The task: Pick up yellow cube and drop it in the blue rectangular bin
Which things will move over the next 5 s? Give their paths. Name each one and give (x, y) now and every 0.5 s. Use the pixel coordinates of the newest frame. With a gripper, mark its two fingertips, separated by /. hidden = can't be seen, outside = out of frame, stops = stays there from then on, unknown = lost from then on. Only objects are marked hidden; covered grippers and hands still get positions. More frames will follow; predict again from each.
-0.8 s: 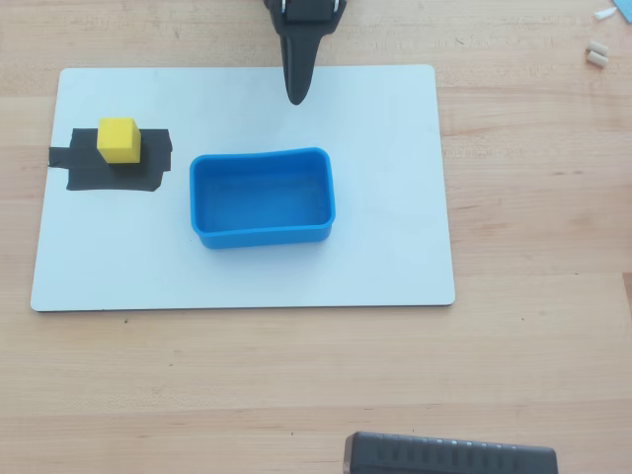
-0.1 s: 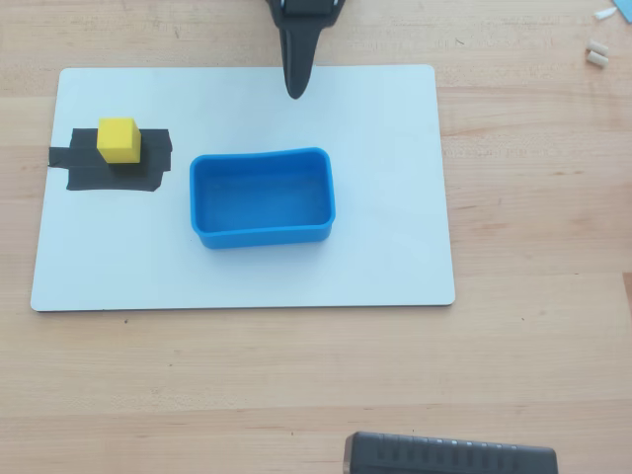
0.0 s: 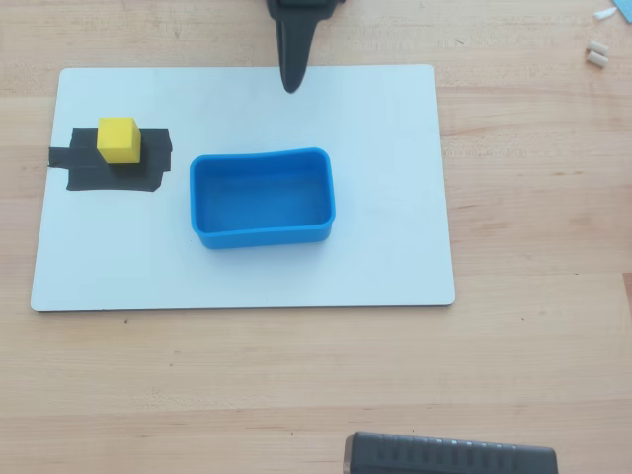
yellow cube: (118, 140) (118, 140) (118, 140) (118, 140) (119, 138) (121, 131) (135, 121) (221, 120) (249, 154) (263, 187) (273, 205)
gripper: (291, 92)/(291, 92) (224, 61)/(224, 61) (125, 61)/(125, 61) (105, 84)/(105, 92) (115, 96)/(113, 147) (125, 114)/(125, 160) (140, 113)/(135, 141) (235, 103)/(233, 132) (250, 151)/(251, 173) (258, 164)/(261, 193) (278, 100)/(278, 100)

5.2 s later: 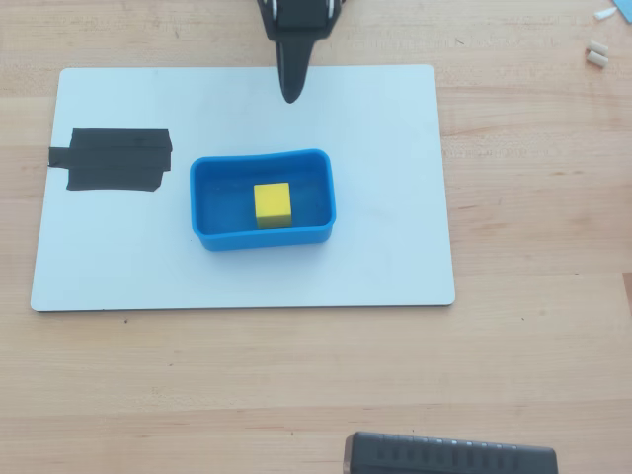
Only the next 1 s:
gripper: (290, 100)/(290, 100) (310, 104)/(310, 104) (310, 104)/(310, 104)

